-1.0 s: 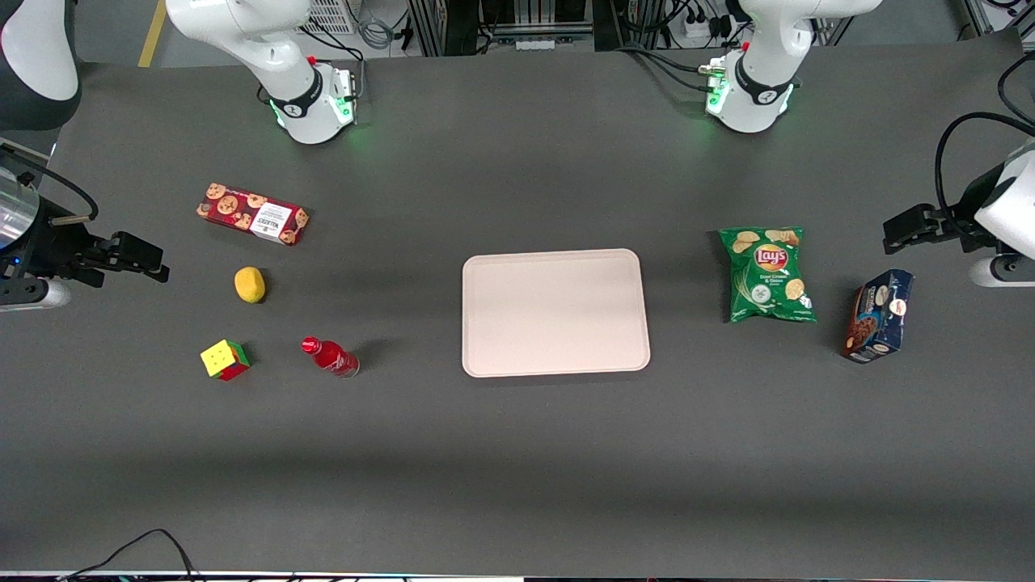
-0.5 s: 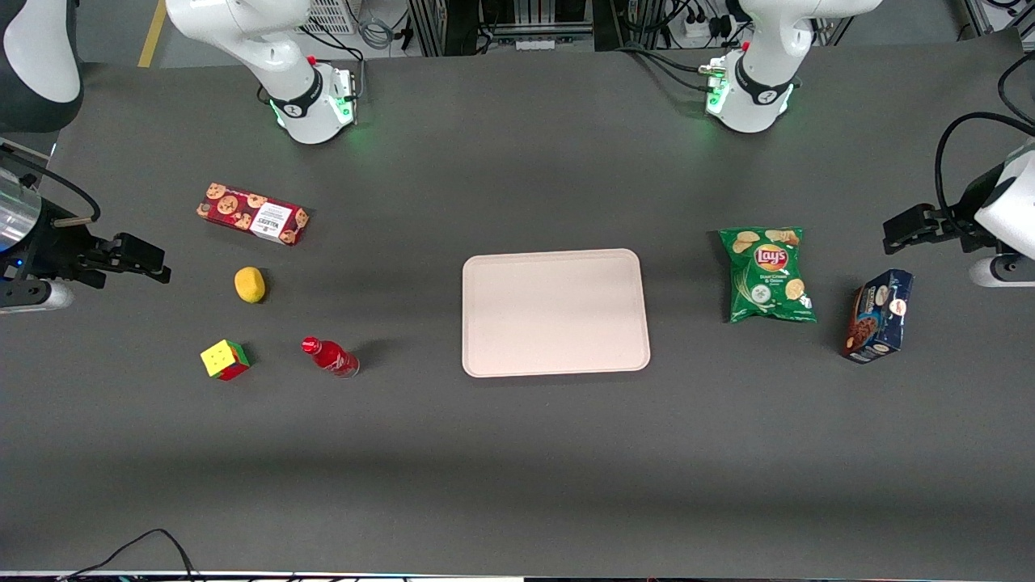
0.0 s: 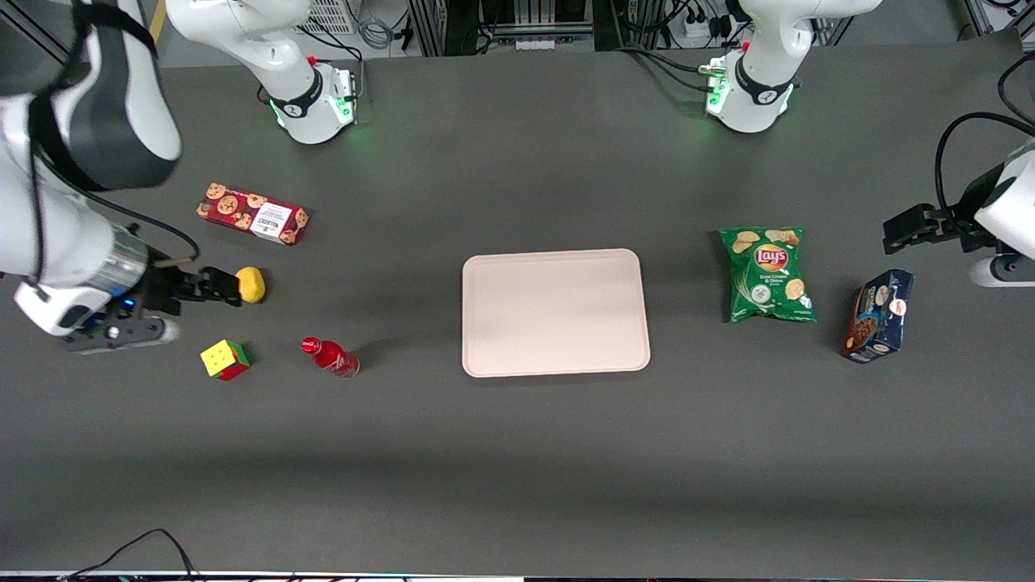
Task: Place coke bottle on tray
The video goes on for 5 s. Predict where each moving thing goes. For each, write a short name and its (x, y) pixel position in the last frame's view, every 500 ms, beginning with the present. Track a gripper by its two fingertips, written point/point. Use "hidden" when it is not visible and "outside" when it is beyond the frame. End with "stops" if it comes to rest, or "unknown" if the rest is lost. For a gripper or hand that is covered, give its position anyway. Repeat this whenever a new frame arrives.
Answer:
red coke bottle: (332, 357) (332, 357) (332, 357) (332, 357) (332, 357) (320, 346) (331, 317) (392, 283) (479, 289) (487, 309) (488, 312)
gripper: (182, 310)/(238, 302) (250, 329)/(301, 323) (280, 346)/(328, 340) (290, 350)/(336, 344) (306, 350)/(325, 347) (296, 347)/(312, 344) (274, 300)/(293, 298) (356, 262)/(376, 261) (458, 269)/(476, 269) (477, 300)/(494, 301) (478, 302)/(495, 302)

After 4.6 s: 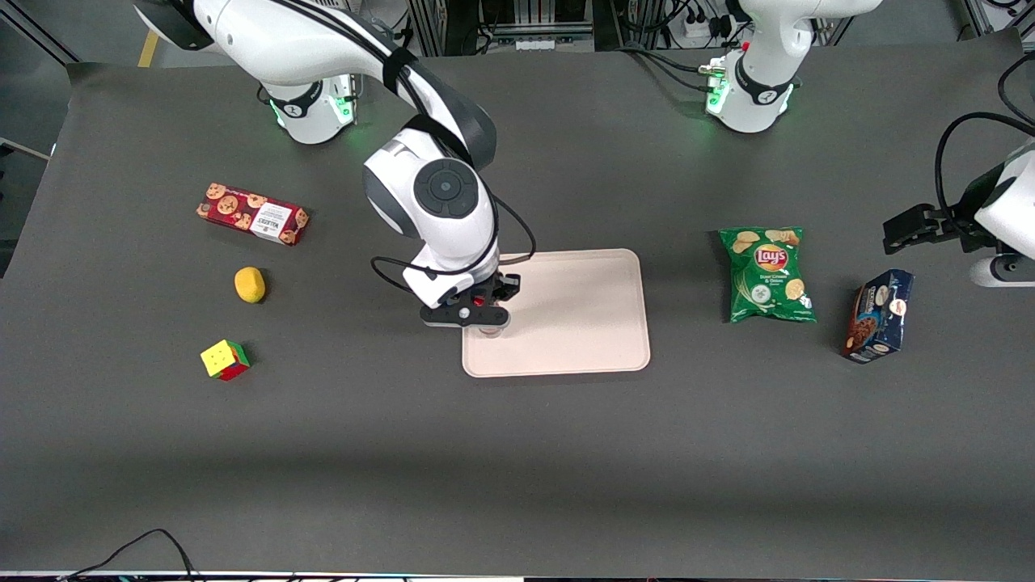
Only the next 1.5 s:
gripper: (477, 302)/(493, 302) (478, 302)/(495, 302) (468, 301)/(502, 302) (354, 314)/(409, 319)

